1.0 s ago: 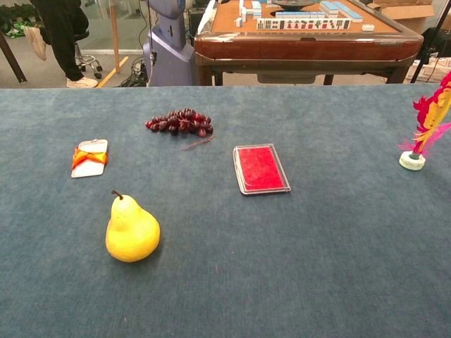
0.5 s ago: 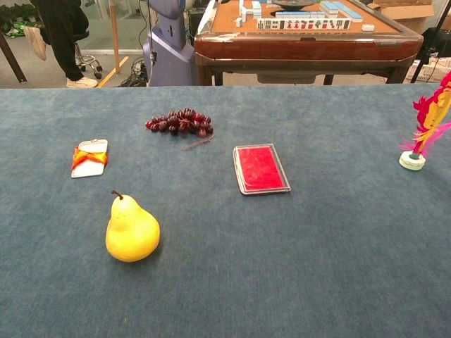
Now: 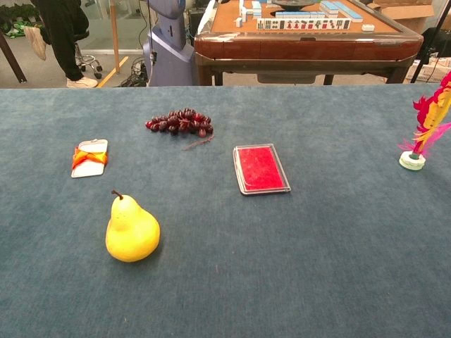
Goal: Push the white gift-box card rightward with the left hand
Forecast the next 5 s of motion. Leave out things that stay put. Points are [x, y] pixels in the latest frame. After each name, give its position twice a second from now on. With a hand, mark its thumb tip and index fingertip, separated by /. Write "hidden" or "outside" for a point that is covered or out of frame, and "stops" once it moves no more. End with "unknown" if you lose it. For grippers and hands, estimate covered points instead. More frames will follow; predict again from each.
white card with orange ribbon: [89, 158] [89, 158] [89, 158] [89, 158] [89, 158] [89, 158] [89, 158] [91, 158] [98, 157] [110, 156] [116, 159]
left robot hand: outside [16, 167]/[30, 141] [40, 160]/[66, 137] [44, 166]/[71, 142] [43, 166]/[69, 146] [42, 167]/[65, 150] [46, 167]/[68, 151] [53, 169]/[74, 153] [63, 170]/[82, 155] [80, 172]/[99, 156] [90, 171]/[110, 155]

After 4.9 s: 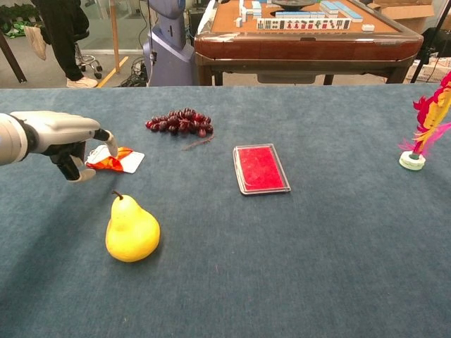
white card with orange ribbon: [116, 159] [116, 159] [116, 159] [116, 159] [116, 159] [124, 163] [138, 171] [150, 178] [157, 183] stops
left robot hand: [94, 173]/[115, 156] [70, 167]/[90, 151] [65, 164]/[82, 148] [70, 164]/[87, 148] [76, 166]/[93, 154] [88, 170]/[103, 157] [101, 176]/[118, 162] [113, 181]/[131, 167] [123, 183]/[141, 168] [111, 148]/[134, 121] [13, 94]/[45, 62]

